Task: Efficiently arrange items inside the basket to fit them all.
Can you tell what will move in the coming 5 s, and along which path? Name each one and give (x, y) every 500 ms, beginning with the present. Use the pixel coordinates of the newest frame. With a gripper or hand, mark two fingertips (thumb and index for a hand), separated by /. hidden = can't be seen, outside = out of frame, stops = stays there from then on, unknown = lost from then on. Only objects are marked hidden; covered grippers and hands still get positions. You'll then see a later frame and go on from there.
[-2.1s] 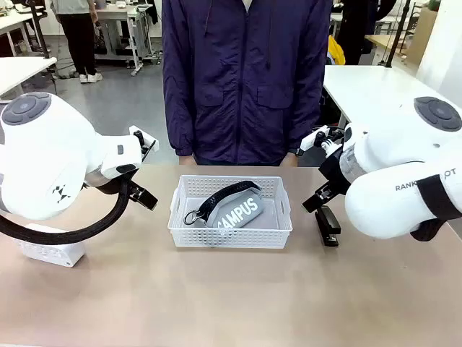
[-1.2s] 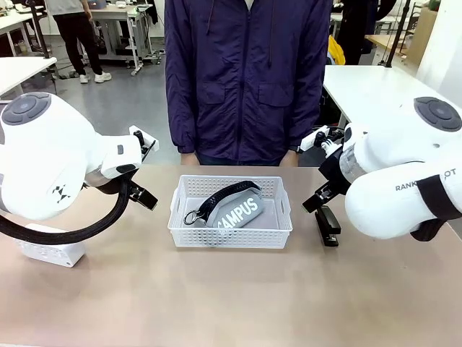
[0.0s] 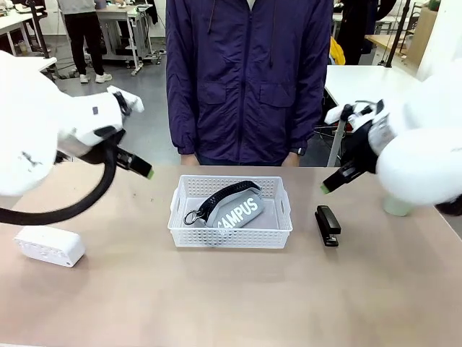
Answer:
grey pouch with black strap: (231, 207) (233, 206) (242, 203) (250, 200) (257, 200) (259, 204) (261, 207) stops
hand on the left: (199, 174)/(192, 184) (203, 164)/(197, 174) (224, 169)/(216, 182) (245, 173)/(235, 190) (249, 171)/(240, 188) (228, 160)/(221, 171) (205, 156)/(200, 164) (180, 176)/(174, 185) (179, 177)/(172, 186) (182, 176)/(175, 185) (196, 173)/(189, 183)
hand on the right: (281, 173)/(287, 182) (282, 163)/(287, 173) (271, 159)/(278, 172) (260, 155)/(268, 171) (256, 154)/(264, 170) (263, 157)/(269, 168) (266, 161)/(271, 169) (261, 167)/(267, 177) (264, 169)/(270, 178) (267, 171)/(272, 180) (278, 173)/(284, 182)
robot's left gripper: (151, 176)/(123, 163) (83, 127)/(55, 123) outside outside outside outside outside outside outside outside/(2, 176) (27, 214)/(42, 183)
robot's right gripper: (349, 175)/(324, 190) (433, 150)/(415, 152) outside outside outside stops

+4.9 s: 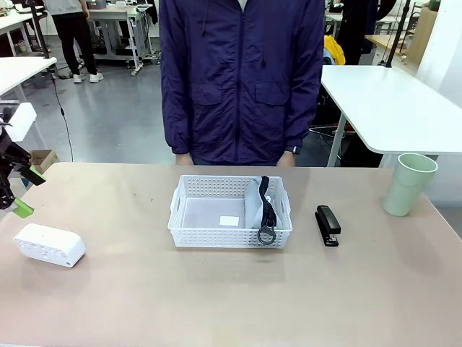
hand on the left: (193, 173)/(187, 183) (205, 173)/(198, 182) (202, 173)/(195, 183) (198, 174)/(191, 184) stops
hand on the right: (275, 172)/(281, 181) (291, 175)/(296, 184) (289, 176)/(295, 185) (282, 174)/(288, 184) stops
robot's left gripper: (28, 215)/(42, 183) (20, 210)/(35, 177) (26, 224)/(43, 194) (36, 247)/(60, 218) (30, 238)/(62, 209) (32, 238)/(63, 209) (40, 244)/(67, 216) (33, 254)/(63, 228) (32, 244)/(63, 216) (21, 223)/(49, 193) outside/(27, 195)

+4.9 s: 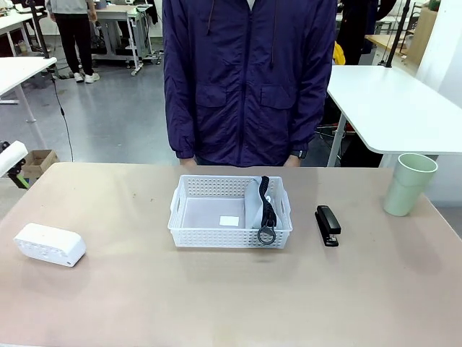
white speaker: (50, 245) (50, 245) (50, 245) (50, 245) (50, 245) (44, 231) (38, 217) (28, 198) (32, 187) (90, 170) (172, 160)
robot's left gripper: outside/(25, 191) (3, 240)/(43, 210) (27, 257)/(63, 232) (38, 255)/(69, 229) (38, 260)/(69, 234) (43, 259)/(65, 240) (44, 258)/(64, 241) (18, 218)/(33, 196) (15, 214)/(30, 192) (64, 196)/(77, 174) (172, 174)/(182, 159)

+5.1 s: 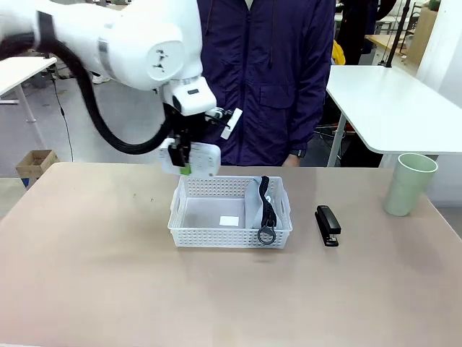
white speaker: (190, 158) (216, 176) (221, 187) (217, 200) (213, 205) (213, 208) stops
hand on the left: (197, 176)/(191, 186) (197, 176)/(191, 186) (197, 176)/(191, 186) (197, 176)/(191, 186) (197, 176)/(191, 186) (197, 176)/(191, 186) (197, 176)/(191, 186) (197, 176)/(191, 186) (198, 170)/(193, 179) (206, 144)/(209, 151) (204, 184)/(183, 207)
hand on the right: (282, 174)/(287, 184) (282, 174)/(287, 184) (282, 174)/(287, 184) (282, 174)/(287, 184) (282, 174)/(287, 184) (282, 174)/(287, 184) (282, 174)/(287, 184) (282, 174)/(287, 184) (276, 167)/(280, 177) (260, 142)/(256, 154) (233, 172)/(240, 201)
robot's left gripper: (183, 174)/(192, 159) (214, 190)/(221, 176) (219, 194)/(224, 178) (219, 217)/(217, 200) (216, 217)/(213, 202) (217, 221)/(214, 206) (214, 224)/(211, 209) (215, 223)/(211, 203) (205, 194)/(201, 168) (139, 187)/(135, 164) (19, 197)/(34, 198)

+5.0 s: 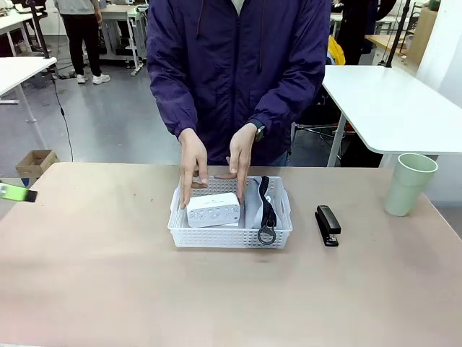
white speaker: (213, 210) (212, 221) (212, 226) stops
hand on the left: (204, 184)/(183, 207) (207, 193)/(183, 217) (206, 192)/(183, 218) (195, 175)/(184, 189) (180, 175)/(174, 185) (176, 181)/(170, 191) (180, 182)/(174, 191) (191, 178)/(185, 187) (207, 173)/(200, 182) (201, 171)/(195, 181) (186, 175)/(180, 184)
hand on the right: (233, 172)/(240, 201) (237, 189)/(241, 218) (240, 190)/(248, 225) (262, 174)/(268, 191) (270, 169)/(276, 178) (271, 170)/(277, 179) (271, 170)/(277, 179) (277, 172)/(282, 182) (289, 173)/(295, 182) (286, 173)/(292, 182) (274, 173)/(280, 182)
robot's left gripper: (19, 197)/(34, 198) outside/(26, 201) stops
robot's right gripper: outside outside outside outside outside outside (423, 169)/(409, 153) (378, 191)/(345, 191) (387, 196)/(351, 197) (385, 206)/(346, 202) (365, 212)/(325, 210)

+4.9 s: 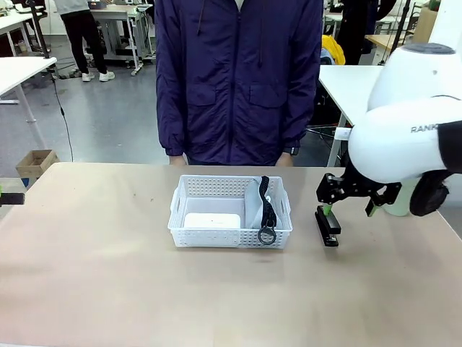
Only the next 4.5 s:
black stapler: (328, 226) (328, 226) (328, 226) (328, 226) (328, 226) (328, 226) (328, 226) (335, 222) (354, 212) (373, 202)
robot's right gripper: (367, 215)/(326, 212) (363, 208)/(324, 206) (353, 220)/(317, 217) (350, 225)/(316, 224) (346, 230)/(313, 229) (341, 233)/(314, 233) (332, 230)/(319, 230) (327, 230)/(324, 230) (351, 209)/(337, 209) (380, 201)/(363, 201)

